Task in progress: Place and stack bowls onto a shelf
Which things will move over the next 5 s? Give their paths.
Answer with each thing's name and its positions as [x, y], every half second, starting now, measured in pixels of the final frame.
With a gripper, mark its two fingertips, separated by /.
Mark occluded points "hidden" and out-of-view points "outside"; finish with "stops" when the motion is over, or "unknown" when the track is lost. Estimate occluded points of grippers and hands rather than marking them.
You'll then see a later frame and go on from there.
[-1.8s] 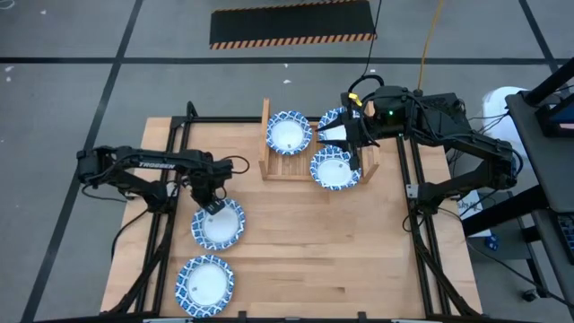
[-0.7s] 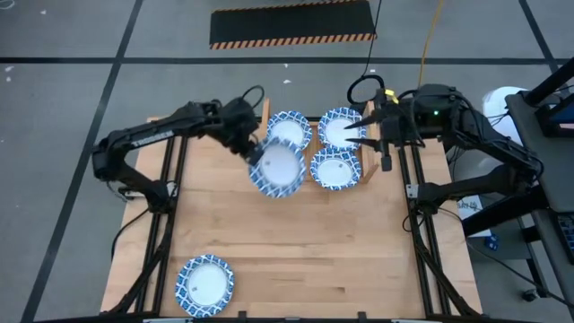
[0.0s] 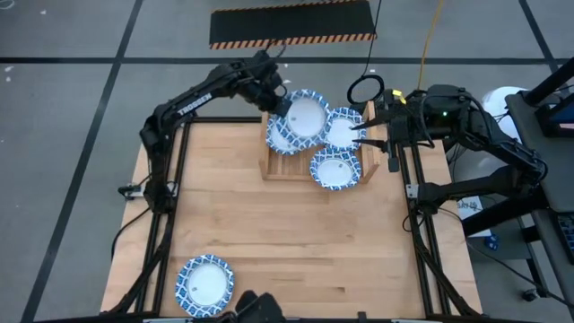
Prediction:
blue patterned paper bowl: [303, 118] [297, 121] [301, 117] [304, 114] [300, 119] [295, 124] [293, 126] stops
robot's left gripper: [282, 112]/[282, 112] [277, 113]/[277, 113] [277, 116]/[277, 116] [285, 100]/[285, 100] [287, 114]/[287, 114] [275, 115]/[275, 115] stops

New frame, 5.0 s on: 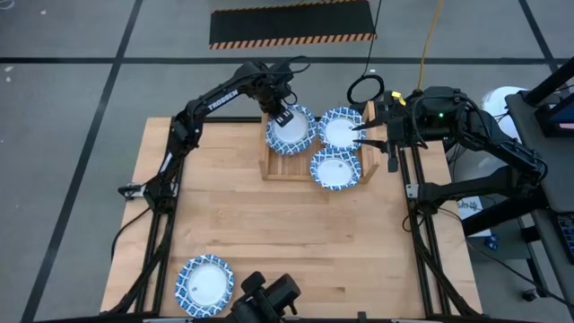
robot's left gripper: [276, 115]/[277, 116] [277, 117]/[278, 117] [275, 114]/[278, 117] [279, 113]/[282, 117] [262, 124]/[264, 130] [237, 136]/[240, 142] [205, 167]/[206, 173] [178, 207]/[178, 213] [192, 241]/[193, 247] [192, 253]/[193, 258] [192, 259]/[193, 264]
robot's right gripper: [353, 140]/[353, 130] [353, 140]/[353, 130] [353, 140]/[353, 130] [353, 140]/[353, 130] [354, 147]/[353, 138] [328, 163]/[326, 155] [298, 194]/[295, 186] [288, 216]/[285, 208] [291, 219]/[288, 211] stops

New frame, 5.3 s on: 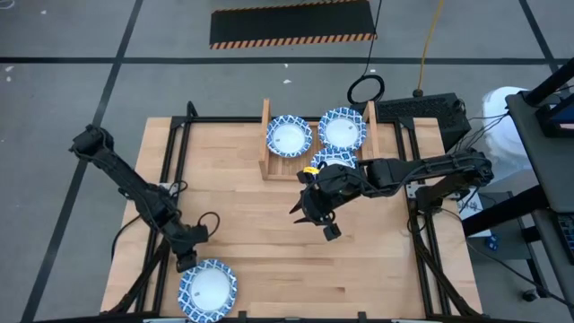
blue patterned paper bowl: [207, 291] [210, 292] [214, 293] [215, 295] [213, 297] [229, 284] [250, 262] [274, 225] [294, 195] [293, 190] [286, 190]
robot's left gripper: [194, 263]/[195, 268] [196, 270]/[196, 275] [195, 270]/[196, 274] [198, 273]/[199, 277] [199, 280]/[200, 283] [210, 276]/[210, 276] [238, 250]/[238, 250] [271, 207]/[271, 207] [273, 186]/[273, 186] [275, 184]/[275, 184] [264, 183]/[264, 183]
robot's right gripper: [294, 220]/[291, 211] [295, 219]/[291, 211] [295, 219]/[291, 211] [296, 217]/[292, 209] [304, 210]/[301, 201] [316, 197]/[313, 188] [325, 186]/[323, 177] [352, 180]/[350, 170] [370, 174]/[368, 164] stops

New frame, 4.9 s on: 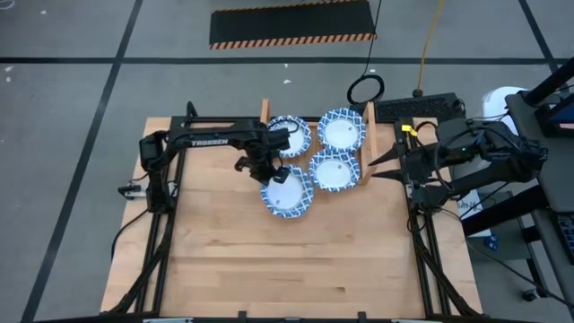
blue patterned paper bowl: [288, 136] [287, 137] [285, 138] [287, 138] [290, 139] [292, 140] [294, 141] [296, 141] stops
blue patterned paper bowl: [287, 191] [284, 186] [286, 177] [291, 177] stops
blue patterned paper bowl: [342, 131] [340, 135] [338, 139] [340, 138] [343, 142] [346, 145] [347, 148] [349, 151] [350, 154] stops
blue patterned paper bowl: [335, 170] [333, 174] [330, 178] [334, 177] [334, 180] [334, 183] [333, 186] [332, 189] [331, 192] stops
wooden shelf: [317, 147] [315, 149] [312, 152] [315, 151] [317, 153] [318, 154] [319, 156] [320, 157] stops
robot's left gripper: [267, 184]/[267, 184] [264, 181]/[264, 181] [267, 175]/[267, 175] [272, 171]/[273, 171] stops

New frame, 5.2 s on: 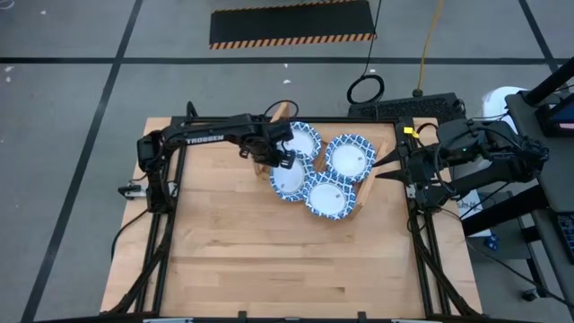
robot's left gripper: [272, 164]/[276, 165] [264, 161]/[269, 162] [256, 141]/[260, 143] [235, 146]/[239, 150] [231, 147]/[233, 149] [223, 164]/[223, 164] [240, 183]/[240, 183] [254, 182]/[254, 182] [258, 180]/[258, 180] [258, 185]/[258, 185] [245, 196]/[245, 196]
robot's right gripper: [375, 177]/[372, 168] [375, 177]/[372, 168] [375, 180]/[372, 171] [364, 198]/[361, 190] [346, 208]/[346, 208] [339, 225]/[339, 225] [344, 228]/[344, 228] [348, 226]/[348, 226] [361, 213]/[361, 213] [371, 204]/[371, 204] [380, 189]/[380, 189]

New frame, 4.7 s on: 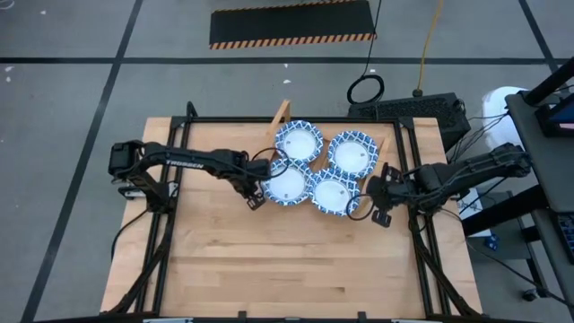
blue patterned paper bowl: [299, 143] [299, 143] [299, 143] [294, 143] [287, 142] [280, 142] stops
blue patterned paper bowl: [352, 154] [352, 154] [352, 154] [348, 154] [341, 147] [335, 140] stops
blue patterned paper bowl: [335, 192] [335, 192] [335, 192] [331, 191] [329, 185] [328, 179] stops
wooden shelf: [323, 159] [323, 159] [323, 159] [318, 158] [313, 155] [309, 152] stops
robot's left gripper: [252, 190]/[252, 191] [245, 199]/[245, 199] [245, 203]/[245, 203] [245, 203]/[245, 203] [245, 203]/[245, 203] [245, 203]/[245, 203] [245, 199]/[245, 199] [232, 198]/[232, 198] [238, 200]/[238, 200] [250, 201]/[250, 201] [249, 187]/[249, 187]
robot's right gripper: [372, 201]/[372, 201] [383, 186]/[383, 186] [381, 174]/[381, 174] [380, 155]/[380, 155] [376, 138]/[376, 138] [367, 124]/[367, 124] [370, 119]/[370, 119] [381, 147]/[381, 147] [379, 180]/[379, 180] [366, 187]/[366, 187] [359, 185]/[359, 185]

